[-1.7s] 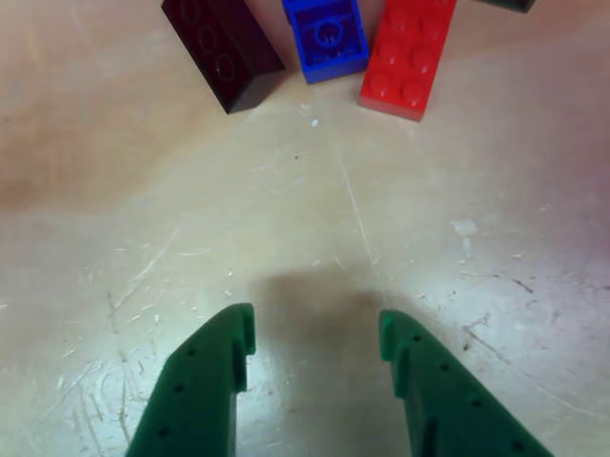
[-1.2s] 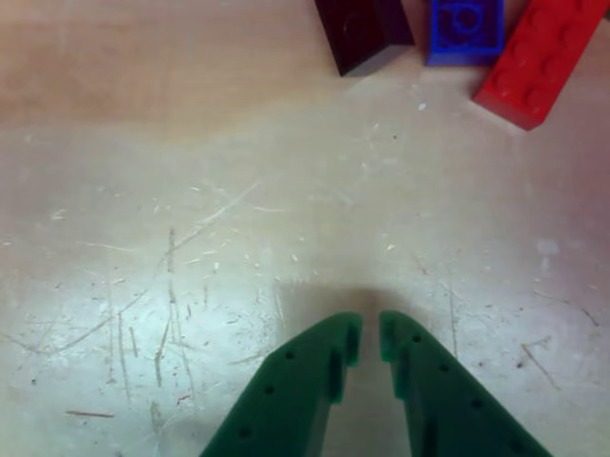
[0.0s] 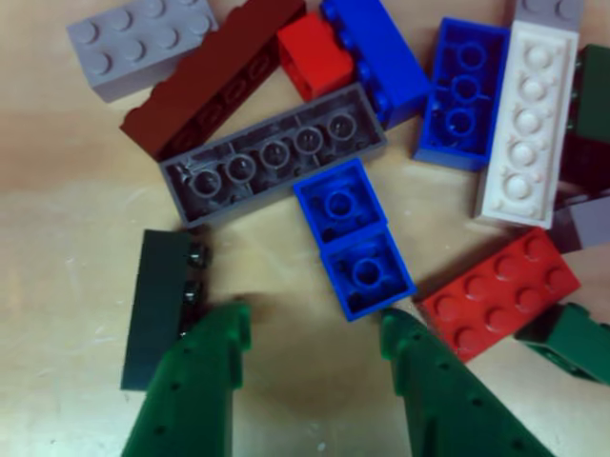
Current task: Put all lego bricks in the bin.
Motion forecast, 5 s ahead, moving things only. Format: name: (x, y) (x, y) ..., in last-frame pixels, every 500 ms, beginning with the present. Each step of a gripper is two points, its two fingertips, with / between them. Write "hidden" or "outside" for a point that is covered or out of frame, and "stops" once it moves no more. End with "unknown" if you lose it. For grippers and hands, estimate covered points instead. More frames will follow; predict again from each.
black 2x4 brick: (164, 309) (294, 285) (348, 288) (351, 310) (354, 332) hidden hidden hidden hidden hidden hidden
blue 2x2 brick: (339, 204) (473, 183) hidden hidden hidden hidden (40, 57) (296, 268) (336, 308) (346, 307) (406, 322)
blue 2x2 brick: (367, 272) (498, 255) hidden hidden hidden hidden (91, 112) (322, 340) (336, 387) hidden hidden
red 2x4 brick: (498, 294) (578, 285) hidden hidden hidden hidden (210, 88) (438, 286) (437, 288) hidden hidden
green 2x2 brick: (569, 343) hidden hidden hidden hidden hidden (282, 113) (534, 400) (524, 389) hidden hidden
light gray 2x4 brick: (608, 211) hidden hidden hidden hidden hidden (281, 0) (591, 279) (570, 283) hidden hidden
white 2x6 plate: (527, 125) hidden hidden hidden hidden hidden (191, 0) (513, 146) (496, 169) hidden hidden
green 1x3 brick: (599, 93) hidden hidden hidden hidden hidden hidden (581, 136) (551, 168) hidden hidden
small black 1x2 brick: (596, 164) hidden hidden hidden hidden hidden hidden (575, 217) (553, 236) hidden hidden
gray 2x2 brick: (549, 0) hidden hidden hidden hidden hidden hidden (541, 5) (510, 42) hidden hidden
blue 2x4 brick: (463, 93) hidden hidden hidden hidden hidden hidden (436, 136) (431, 160) hidden hidden
dark gray 2x6 brick: (273, 156) (409, 128) hidden hidden hidden hidden hidden (226, 215) (254, 243) hidden hidden
green gripper: (243, 305)/(388, 310) (238, 305)/(388, 311) (254, 306)/(388, 312) (282, 308)/(389, 312) (311, 310)/(390, 312) (256, 311)/(389, 312) (146, 311)/(387, 310) (203, 305)/(387, 310) (291, 306)/(389, 310) (301, 307)/(391, 310) (244, 308)/(389, 311)

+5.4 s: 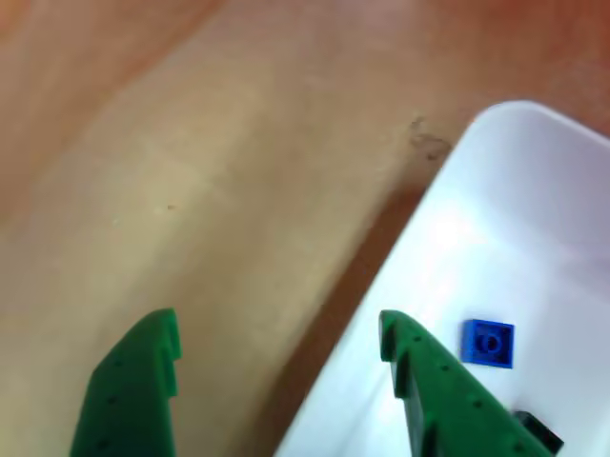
black 2x4 brick: (522, 449) hidden hidden hidden hidden hidden (519, 411) (434, 367) hidden hidden hidden
blue 2x2 brick: (487, 344) hidden hidden hidden hidden hidden (492, 307) (396, 257) hidden hidden hidden
blue 2x2 brick: hidden (438, 253) (439, 278) (315, 263) (329, 322) (344, 333) (353, 328) (380, 307) hidden hidden hidden
red 2x4 brick: hidden (575, 119) (518, 159) (323, 143) (335, 207) (362, 259) hidden hidden (214, 229) (296, 217) (189, 160)
green 2x2 brick: hidden (608, 249) (589, 290) (462, 243) (473, 299) (432, 294) hidden hidden (285, 322) hidden (346, 362)
light gray 2x4 brick: hidden hidden (608, 152) (482, 78) (510, 152) (436, 223) hidden hidden (354, 216) (460, 222) (363, 159)
white 2x6 plate: hidden hidden (593, 33) (356, 7) (366, 46) (368, 183) hidden hidden (269, 100) (380, 82) (266, 21)
green 1x3 brick: hidden hidden hidden hidden (448, 30) (399, 169) hidden hidden (327, 97) (445, 87) (338, 26)
small black 1x2 brick: hidden hidden hidden (391, 14) (457, 98) (411, 204) hidden hidden (329, 165) (435, 162) (334, 99)
gray 2x2 brick: hidden hidden hidden hidden hidden (350, 147) hidden hidden (240, 0) hidden hidden
blue 2x4 brick: hidden (596, 0) (535, 8) (268, 2) (278, 57) (331, 192) hidden hidden (196, 95) (300, 64) (180, 4)
dark gray 2x6 brick: hidden (367, 44) (295, 85) (94, 150) (108, 213) (256, 274) hidden hidden (21, 188) (82, 145) (0, 86)
green gripper: (169, 310)/(386, 311) (197, 306)/(386, 310) (208, 305)/(387, 310) (211, 305)/(388, 310) (255, 305)/(387, 311) (296, 308)/(390, 312) (276, 308)/(390, 312) (192, 308)/(386, 311) (253, 304)/(386, 310) (245, 305)/(388, 310) (256, 306)/(386, 310)

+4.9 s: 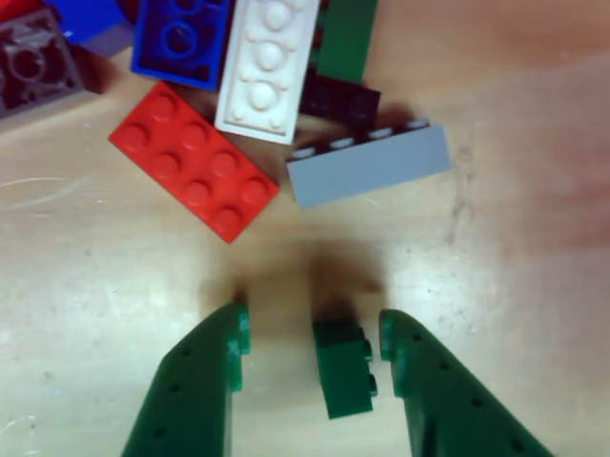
black 2x4 brick: hidden hidden (491, 415) (418, 347) hidden hidden hidden hidden (581, 218) (556, 244) hidden
blue 2x2 brick: hidden hidden (478, 326) (392, 243) hidden hidden hidden hidden (588, 76) (548, 113) hidden
blue 2x2 brick: hidden hidden (463, 354) (377, 283) hidden hidden hidden hidden (567, 135) (533, 168) hidden
red 2x4 brick: (193, 162) (169, 150) hidden hidden hidden (295, 338) (295, 340) (290, 299) hidden hidden (184, 143)
green 2x2 brick: (344, 368) (353, 336) (353, 339) (327, 307) hidden hidden hidden hidden (525, 183) (499, 214) hidden
light gray 2x4 brick: (368, 164) (342, 141) hidden hidden hidden (343, 231) (347, 244) (356, 286) (360, 310) (375, 264) hidden
white 2x6 plate: (273, 24) (240, 11) hidden hidden hidden (220, 237) (216, 236) (231, 212) hidden hidden (164, 46)
green 1x3 brick: (345, 29) (311, 13) hidden hidden hidden (242, 187) (234, 181) (224, 144) hidden hidden (181, 0)
small black 1x2 brick: (339, 103) (311, 86) hidden hidden hidden (293, 223) (290, 221) (287, 191) hidden hidden (219, 46)
gray 2x2 brick: hidden hidden hidden hidden hidden (127, 167) (119, 163) (153, 147) hidden hidden hidden
blue 2x4 brick: (187, 5) (152, 0) hidden hidden hidden (187, 286) (182, 286) (201, 253) hidden hidden (125, 68)
dark gray 2x6 brick: (0, 86) (0, 86) hidden hidden hidden (195, 424) hidden (203, 359) hidden hidden (73, 181)
green gripper: (241, 306)/(386, 310) (315, 308)/(387, 310) (319, 311)/(387, 314) (235, 307)/(386, 311) (219, 305)/(386, 310) (224, 304)/(386, 310) (249, 304)/(386, 310) (301, 307)/(389, 311) (322, 315)/(390, 318) (241, 311)/(387, 316) (268, 304)/(387, 310)

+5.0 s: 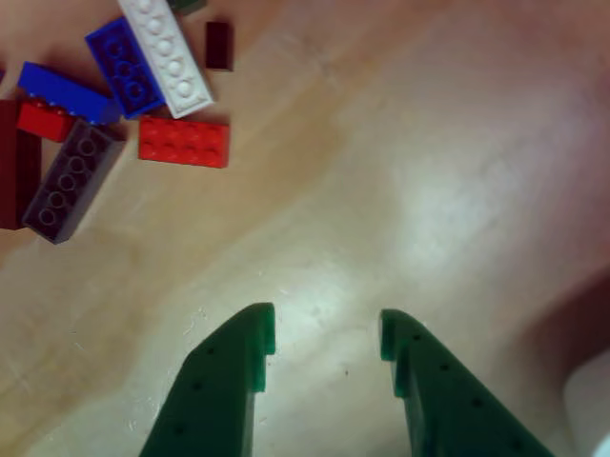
black 2x4 brick: hidden hidden hidden hidden hidden hidden hidden (502, 329) (448, 295) hidden hidden
blue 2x2 brick: hidden hidden hidden hidden hidden hidden hidden (472, 228) (406, 188) hidden hidden
blue 2x2 brick: hidden hidden hidden hidden hidden hidden hidden (469, 269) (405, 235) hidden hidden
red 2x4 brick: (184, 143) (299, 202) (275, 376) (327, 365) (346, 301) (295, 264) (346, 320) (346, 324) (339, 378) (534, 452) hidden
green 2x2 brick: hidden hidden hidden hidden hidden hidden hidden (450, 310) (394, 279) hidden hidden
light gray 2x4 brick: hidden hidden hidden hidden hidden hidden hidden hidden (281, 338) (529, 386) hidden
white 2x6 plate: (164, 46) (393, 67) (347, 257) (441, 183) (583, 71) hidden hidden (0, 5) hidden hidden (262, 116)
green 1x3 brick: (181, 0) (486, 0) (417, 162) (470, 140) hidden hidden hidden hidden hidden hidden (45, 123)
small black 1x2 brick: (219, 46) (462, 123) (426, 259) (482, 236) hidden hidden hidden hidden hidden hidden hidden
gray 2x2 brick: hidden hidden (358, 109) (353, 121) (266, 168) hidden (52, 0) hidden hidden hidden (224, 455)
blue 2x4 brick: (125, 68) (312, 46) (256, 224) (247, 240) (210, 268) hidden (0, 195) hidden hidden hidden hidden
dark gray 2x6 brick: (73, 181) (71, 116) (24, 333) (81, 342) (132, 362) hidden hidden hidden hidden hidden hidden
green gripper: (268, 304)/(387, 310) (243, 305)/(386, 309) (231, 305)/(388, 309) (262, 306)/(388, 310) (257, 307)/(387, 310) (229, 307)/(388, 308) (301, 308)/(390, 310) (302, 310)/(389, 314) (225, 308)/(386, 313) (294, 307)/(386, 310) (222, 304)/(386, 310)

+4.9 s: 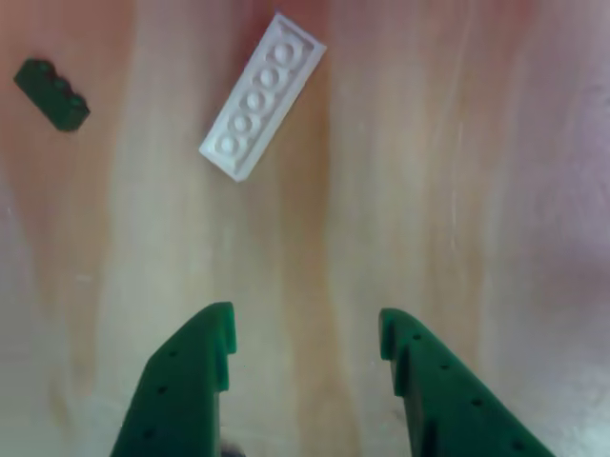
black 2x4 brick: hidden hidden hidden hidden hidden hidden hidden hidden (413, 343) (444, 330) hidden
blue 2x2 brick: hidden hidden hidden hidden hidden hidden hidden hidden (364, 240) (396, 225) hidden
blue 2x2 brick: hidden hidden hidden hidden hidden hidden hidden hidden (368, 288) (404, 275) hidden
red 2x4 brick: hidden hidden hidden hidden hidden hidden hidden hidden (305, 455) (340, 448) hidden
white 2x6 plate: (262, 97) (262, 192) (285, 313) (306, 364) (324, 310) (340, 288) (344, 371) (345, 371) (345, 373) (339, 340) hidden
green 1x3 brick: (52, 95) (17, 236) (33, 328) (40, 338) (34, 224) (25, 150) (10, 217) hidden hidden hidden hidden
gray 2x2 brick: (224, 455) hidden hidden hidden hidden hidden hidden (234, 313) hidden hidden hidden
green gripper: (227, 304)/(386, 309) (204, 305)/(386, 310) (254, 304)/(387, 310) (274, 304)/(387, 309) (248, 304)/(387, 309) (242, 304)/(387, 309) (301, 306)/(388, 309) (302, 306)/(388, 309) (302, 306)/(388, 310) (236, 308)/(387, 311) (198, 308)/(386, 311)

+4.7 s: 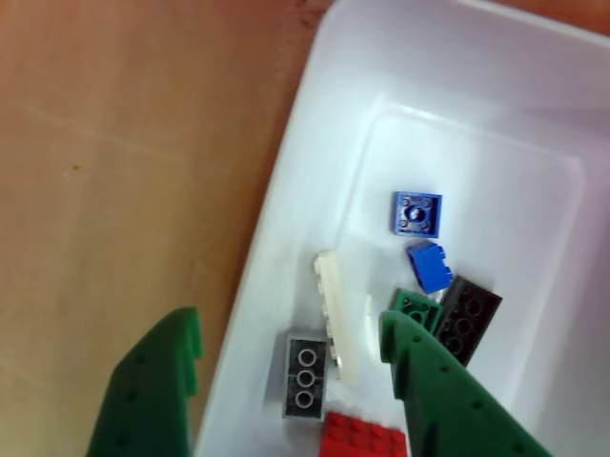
black 2x4 brick: (464, 322) hidden hidden hidden hidden hidden (397, 257) hidden hidden hidden hidden
blue 2x2 brick: (417, 214) hidden hidden hidden hidden hidden (358, 151) hidden hidden hidden hidden
blue 2x2 brick: (429, 267) hidden hidden hidden hidden hidden (368, 204) hidden hidden hidden hidden
red 2x4 brick: (363, 443) hidden hidden hidden hidden hidden (303, 367) hidden hidden hidden hidden
green 2x2 brick: (415, 315) hidden hidden hidden hidden hidden (345, 248) hidden hidden hidden hidden
light gray 2x4 brick: (305, 376) hidden hidden hidden hidden hidden (249, 303) hidden hidden hidden hidden
white 2x6 plate: (335, 317) hidden hidden hidden hidden hidden (277, 249) hidden hidden hidden hidden
green 1x3 brick: hidden hidden hidden (282, 279) (322, 306) (360, 317) (390, 265) hidden hidden hidden hidden
gray 2x2 brick: hidden hidden hidden hidden hidden (49, 345) hidden hidden (234, 301) (291, 343) (324, 415)
blue 2x4 brick: hidden hidden hidden hidden hidden (71, 447) hidden hidden (129, 455) hidden (212, 440)
green gripper: (192, 308)/(386, 311) (202, 307)/(387, 311) (213, 306)/(387, 310) (223, 305)/(388, 309) (278, 308)/(387, 312) (302, 312)/(387, 314) (200, 314)/(386, 316) (146, 310)/(386, 309) (163, 308)/(386, 309) (239, 306)/(387, 309) (314, 308)/(386, 310)

